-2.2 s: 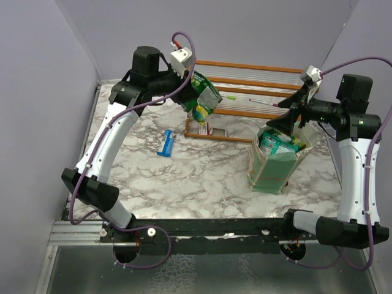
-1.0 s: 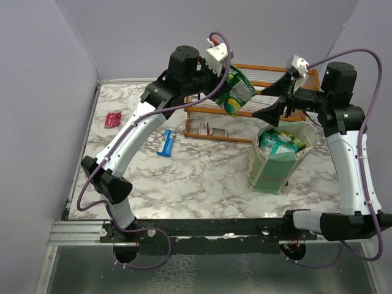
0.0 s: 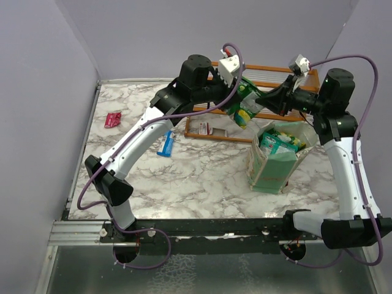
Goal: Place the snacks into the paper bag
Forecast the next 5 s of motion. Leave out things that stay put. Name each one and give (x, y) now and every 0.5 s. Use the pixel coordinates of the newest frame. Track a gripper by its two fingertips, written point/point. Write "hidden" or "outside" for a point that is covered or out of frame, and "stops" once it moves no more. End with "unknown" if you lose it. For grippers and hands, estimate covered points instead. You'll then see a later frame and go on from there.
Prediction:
green snack bag: (246, 102) (260, 99) (284, 108) (292, 130) (292, 128) (296, 124) (298, 124) (295, 127) (294, 129) (291, 131) (286, 133)
robot's left gripper: (240, 96)/(242, 99) (238, 91)/(245, 104) (230, 90)/(237, 110) (220, 87)/(228, 108) (215, 86)/(224, 107) (212, 85)/(221, 106) (208, 85)/(218, 105) (205, 85)/(215, 105) (203, 87)/(213, 106) (191, 86)/(202, 103) (189, 84)/(200, 101)
robot's right gripper: (256, 99)/(257, 97) (274, 99)/(275, 97) (299, 111)/(301, 109) (302, 132)/(304, 131) (301, 126)/(303, 125) (307, 122)/(309, 120) (308, 123)/(310, 122) (306, 126)/(308, 125) (304, 131)/(306, 130) (301, 134)/(303, 132) (289, 142)/(293, 139)

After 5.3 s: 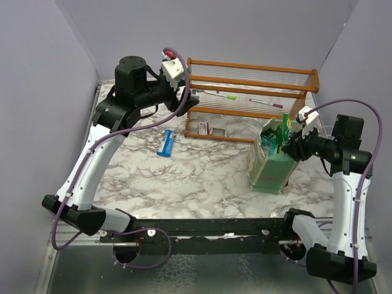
green snack bag: (284, 134) (282, 134) (272, 141) (271, 142) (271, 143) stops
robot's left gripper: (188, 83)/(199, 101) (188, 84)/(199, 101) (187, 83)/(199, 100) (186, 83)/(198, 100) (185, 82)/(197, 99) (185, 83)/(197, 99) (169, 91)/(185, 104) (144, 105)/(165, 114) (110, 121)/(130, 124) (108, 115)/(119, 117) (114, 122)/(118, 122)
robot's right gripper: (282, 148)/(288, 142) (275, 152)/(286, 141) (274, 146)/(284, 135) (272, 142)/(282, 132) (265, 141)/(275, 131) (271, 146)/(282, 136) (269, 136)/(284, 122) (274, 132)/(293, 116) (276, 134)/(296, 117) (275, 137)/(294, 121) (275, 137)/(294, 122)

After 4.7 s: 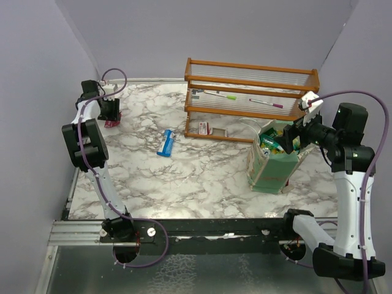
red snack packet: (113, 119) (114, 119) (123, 116) (161, 105) (208, 112) (242, 121) (246, 131) (248, 139) (246, 144) (272, 131) (292, 126)
robot's left gripper: (111, 119)/(119, 120) (116, 122)/(118, 122) (121, 121)/(121, 121) (164, 107)/(164, 107) (215, 115)/(215, 115) (239, 132)/(239, 132) (243, 142)/(243, 143) (243, 143)/(243, 144) (242, 144)/(242, 146) (234, 129)/(232, 148) (210, 116)/(214, 138)
robot's right gripper: (275, 137)/(294, 122) (275, 138)/(294, 122) (274, 139)/(293, 123) (269, 135)/(284, 118) (265, 135)/(272, 114) (265, 134)/(268, 110) (257, 136)/(256, 117) (253, 137)/(253, 129) (255, 142)/(255, 141) (271, 138)/(272, 136) (298, 131)/(299, 130)

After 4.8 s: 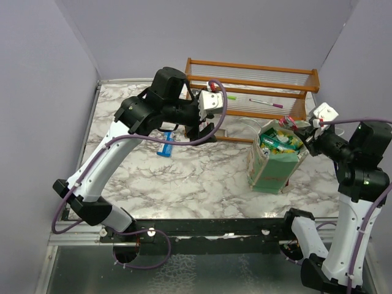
red snack packet: (288, 123) (293, 132) (294, 141) (295, 145) stops
blue snack packet: (166, 143) (166, 143) (166, 143) (166, 143) (166, 143) (166, 143) (166, 143) (165, 145) (164, 147) (166, 144) (176, 130)
robot's left gripper: (214, 118)/(217, 140) (199, 111)/(207, 133) (188, 106)/(198, 125) (172, 108)/(186, 124) (161, 116)/(177, 128) (157, 137)/(173, 146) (157, 142)/(173, 150) (160, 143)/(171, 148) (161, 148)/(168, 151) (164, 146)/(167, 148) (174, 135)/(175, 137)
robot's right gripper: (295, 130)/(296, 129) (302, 138)/(303, 137) (300, 141)/(302, 140) (295, 144)/(303, 137) (286, 138)/(300, 125) (279, 129)/(293, 116) (278, 131)/(292, 118) (278, 132)/(291, 120) (278, 131)/(291, 119) (276, 130)/(289, 119) (274, 129)/(285, 118)

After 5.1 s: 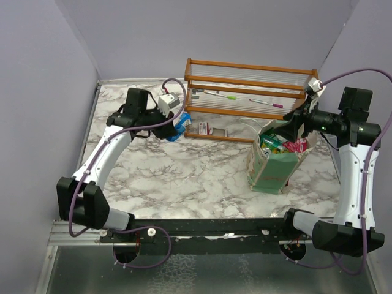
blue snack packet: (179, 127) (216, 121) (237, 120) (242, 120) (247, 121) (271, 114) (294, 120) (297, 134) (295, 140) (296, 136) (297, 133)
robot's left gripper: (176, 132)/(178, 134) (213, 124)/(214, 126) (233, 125)/(233, 127) (235, 126)/(235, 128) (236, 122)/(237, 130) (222, 107)/(227, 127) (195, 95)/(207, 115) (186, 93)/(200, 112) (181, 92)/(195, 111) (178, 92)/(193, 110) (177, 91)/(192, 110)
robot's right gripper: (273, 129)/(283, 117) (257, 128)/(261, 110) (250, 128)/(250, 112) (250, 123)/(250, 116) (256, 118)/(256, 117) (281, 113)/(282, 112) (302, 121)/(303, 120) (305, 134)/(306, 134) (303, 138)/(304, 137) (305, 132)/(307, 132) (305, 130)/(306, 129)

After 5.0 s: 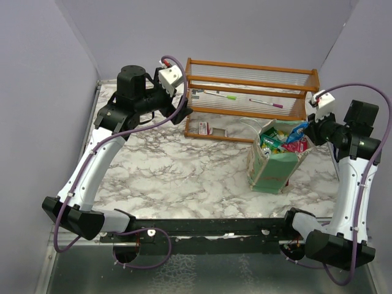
blue snack packet: (297, 133) (292, 137) (288, 140) (282, 142) (277, 145) (272, 147) (268, 149) stops
robot's left gripper: (177, 91)/(192, 110) (177, 92)/(192, 110) (177, 92)/(192, 110) (175, 92)/(190, 110) (174, 92)/(190, 110) (153, 88)/(174, 101) (133, 86)/(157, 93) (121, 87)/(147, 92) (115, 87)/(142, 92) stops
robot's right gripper: (305, 130)/(306, 130) (297, 139)/(300, 137) (288, 146)/(293, 142) (283, 146)/(290, 139) (281, 143)/(288, 136) (285, 130)/(294, 123) (282, 126)/(299, 113) (274, 118)/(292, 106) (279, 107)/(301, 95) (284, 104)/(308, 93) (291, 100)/(317, 93)

